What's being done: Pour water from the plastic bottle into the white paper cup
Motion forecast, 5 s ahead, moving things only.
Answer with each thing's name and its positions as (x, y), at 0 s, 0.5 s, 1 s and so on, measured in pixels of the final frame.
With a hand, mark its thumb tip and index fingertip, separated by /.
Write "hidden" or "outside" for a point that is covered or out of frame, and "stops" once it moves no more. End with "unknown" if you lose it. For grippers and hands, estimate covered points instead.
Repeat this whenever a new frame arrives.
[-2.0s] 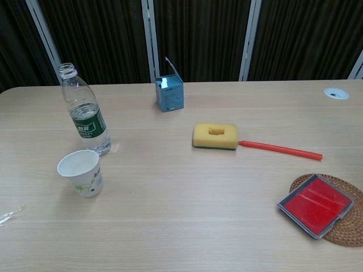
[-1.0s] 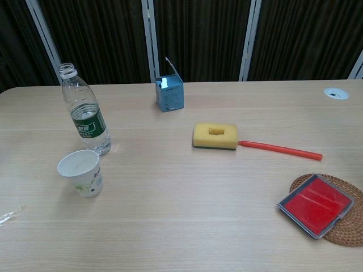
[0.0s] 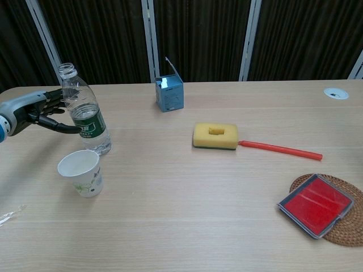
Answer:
clear plastic water bottle with green label: (86, 112) (86, 112) (86, 112) (79, 101) (58, 84) (1, 91) (5, 109) (30, 119) (38, 128) (41, 135) (43, 137)
five-fingered robot hand: (81, 130)/(78, 91) (98, 126)/(93, 90) (105, 127)/(103, 96) (96, 113)/(100, 106) (76, 99)/(79, 92) (8, 112)/(16, 99) (9, 133)/(20, 116) (33, 139)/(49, 110) (38, 146)/(57, 116) (39, 151)/(60, 122) (39, 152)/(61, 123)

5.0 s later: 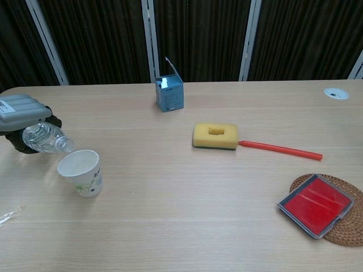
clear plastic water bottle with green label: (43, 137) (39, 129) (39, 129) (41, 128) (42, 126) (39, 121) (47, 79) (66, 84) (70, 98) (72, 111) (69, 117)
five-fingered robot hand: (39, 152)/(61, 123) (33, 144)/(58, 115) (32, 142)/(58, 113) (34, 141)/(60, 113) (38, 141)/(62, 111) (42, 139)/(60, 108) (65, 101)/(70, 88) (87, 97)/(90, 92) (90, 108)/(92, 104) (91, 122)/(94, 114) (89, 131)/(90, 108)

